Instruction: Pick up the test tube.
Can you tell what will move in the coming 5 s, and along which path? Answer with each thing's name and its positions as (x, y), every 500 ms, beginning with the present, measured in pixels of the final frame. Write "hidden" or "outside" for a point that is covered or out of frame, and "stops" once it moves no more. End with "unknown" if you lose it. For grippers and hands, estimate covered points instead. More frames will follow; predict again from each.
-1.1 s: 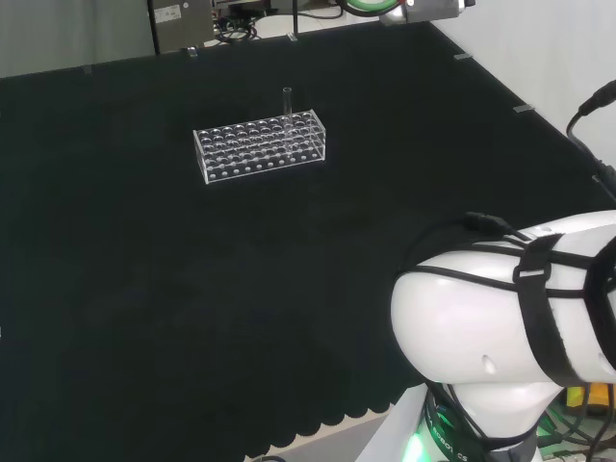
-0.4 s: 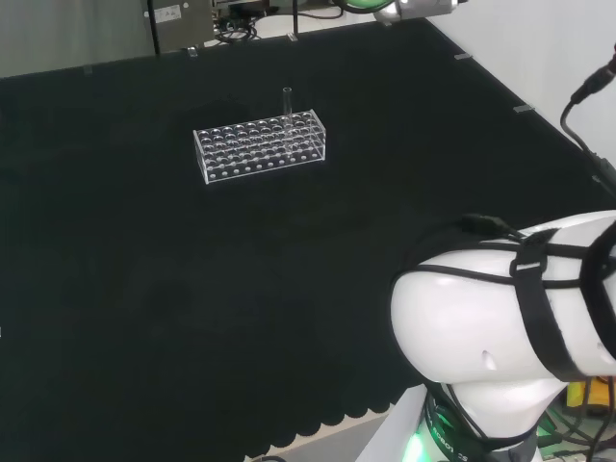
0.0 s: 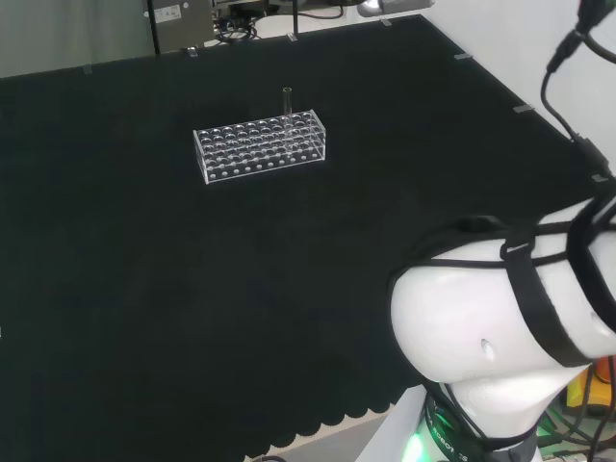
robot's hand: outside outside (287, 4) (284, 20) (277, 41) (277, 57) (283, 78) (282, 87) (284, 98) (284, 106) (281, 105)

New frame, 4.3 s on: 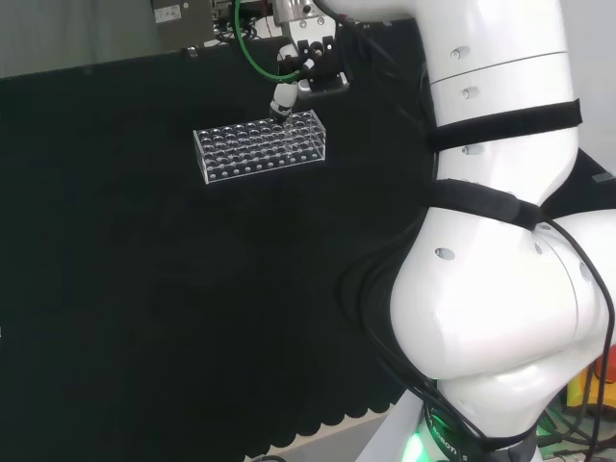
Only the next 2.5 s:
clear glass test tube: (288, 122) (286, 123) (283, 124) (281, 124) (280, 107) (279, 92)
robot's hand: (284, 103) (283, 106) (280, 104) (281, 102) (270, 76) (273, 60)

